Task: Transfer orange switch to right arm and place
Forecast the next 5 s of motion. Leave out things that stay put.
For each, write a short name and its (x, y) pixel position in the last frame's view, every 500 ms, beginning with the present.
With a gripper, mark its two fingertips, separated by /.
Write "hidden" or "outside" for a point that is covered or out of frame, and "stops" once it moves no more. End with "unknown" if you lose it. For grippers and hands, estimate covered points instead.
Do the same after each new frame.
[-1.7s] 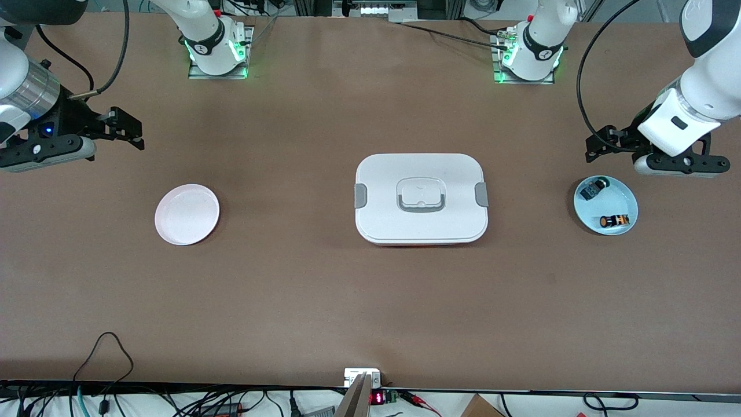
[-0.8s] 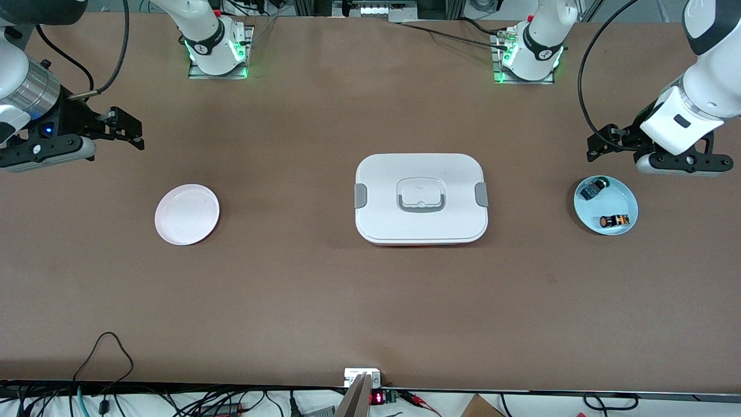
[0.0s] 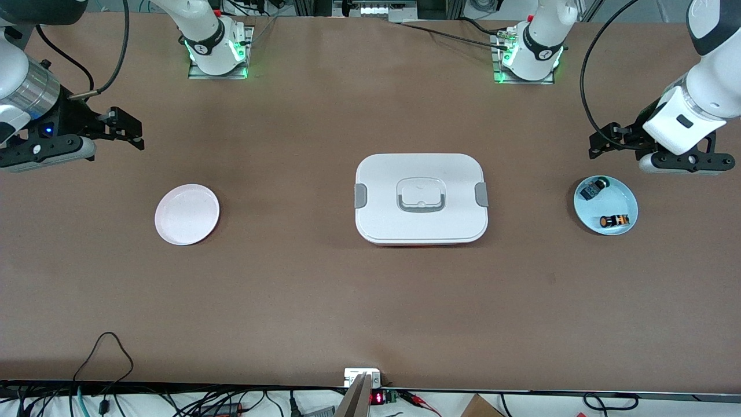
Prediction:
orange and black switch: (614, 220) (614, 220) (614, 220) (614, 220) (614, 220) (614, 220) (614, 220) (614, 220) (606, 211) (596, 199) (583, 187)
robot's left gripper: (591, 155)/(634, 157) (599, 160)/(639, 158) (610, 185)/(646, 179) (612, 207)/(644, 204) (607, 211)/(637, 208) (599, 222)/(628, 219) (600, 222)/(629, 219) (599, 222)/(621, 219) (600, 216)/(621, 213) (603, 193)/(627, 193) (577, 184)/(596, 185)
robot's right gripper: (94, 156)/(140, 147) (94, 156)/(140, 147) (94, 156)/(140, 147) (94, 156)/(140, 147) (94, 156)/(140, 147) (94, 156)/(140, 147) (94, 156)/(139, 147) (94, 156)/(139, 147) (94, 156)/(139, 147) (94, 156)/(140, 147) (109, 165)/(152, 155)

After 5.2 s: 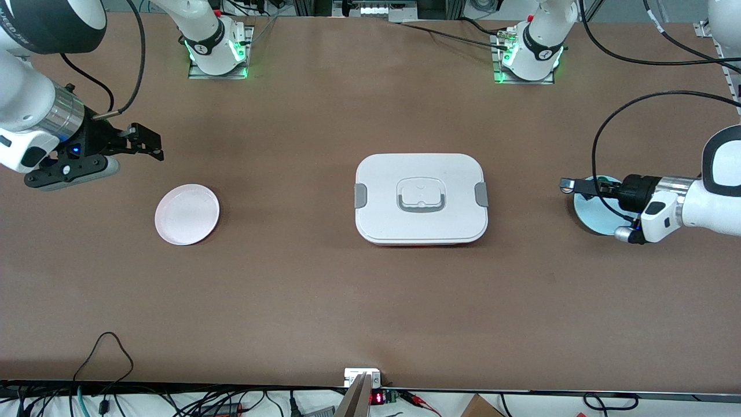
orange and black switch: (568, 185) (529, 181) (450, 178) (357, 172) (337, 168) stops
robot's left gripper: (562, 183)/(577, 184) (524, 171)/(524, 186) (447, 162)/(437, 187) (351, 153)/(344, 183) (330, 148)/(324, 179) (329, 149)/(323, 179) (329, 149)/(323, 179) (329, 148)/(323, 179) (329, 149)/(323, 179) (329, 145)/(322, 180) (331, 140)/(323, 181)
robot's right gripper: (117, 168)/(159, 157) (166, 157)/(200, 138) (237, 157)/(258, 142) (293, 159)/(305, 153) (308, 169)/(316, 173) (324, 171)/(333, 176) (330, 174)/(338, 178) (334, 176)/(340, 179) stops

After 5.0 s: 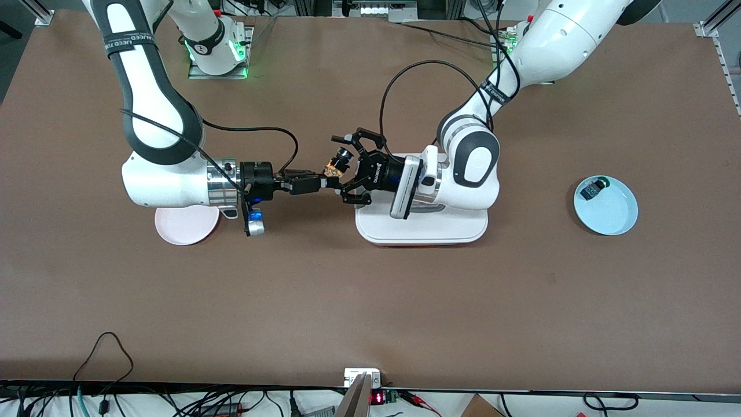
orange and black switch: (338, 164) (309, 161) (278, 158) (242, 162) (202, 182) (182, 196) (195, 198) (196, 204) stops
robot's left gripper: (331, 140)/(323, 181) (330, 139)/(322, 180) (342, 142)/(335, 182) (397, 135)/(389, 172) (472, 132)/(468, 166) (523, 147)/(534, 174) (547, 156)/(577, 177) (573, 164)/(616, 173) (607, 171)/(654, 174) (598, 159)/(643, 162) (597, 159)/(642, 161)
robot's right gripper: (334, 178)/(337, 181) (308, 176)/(311, 178) (275, 172)/(281, 173) (234, 179)/(242, 177) (180, 194)/(190, 189) (177, 215)/(188, 210) (190, 210)/(200, 206) (189, 217)/(199, 213) (179, 225)/(200, 217) (145, 218)/(179, 206) (107, 169)/(147, 154)

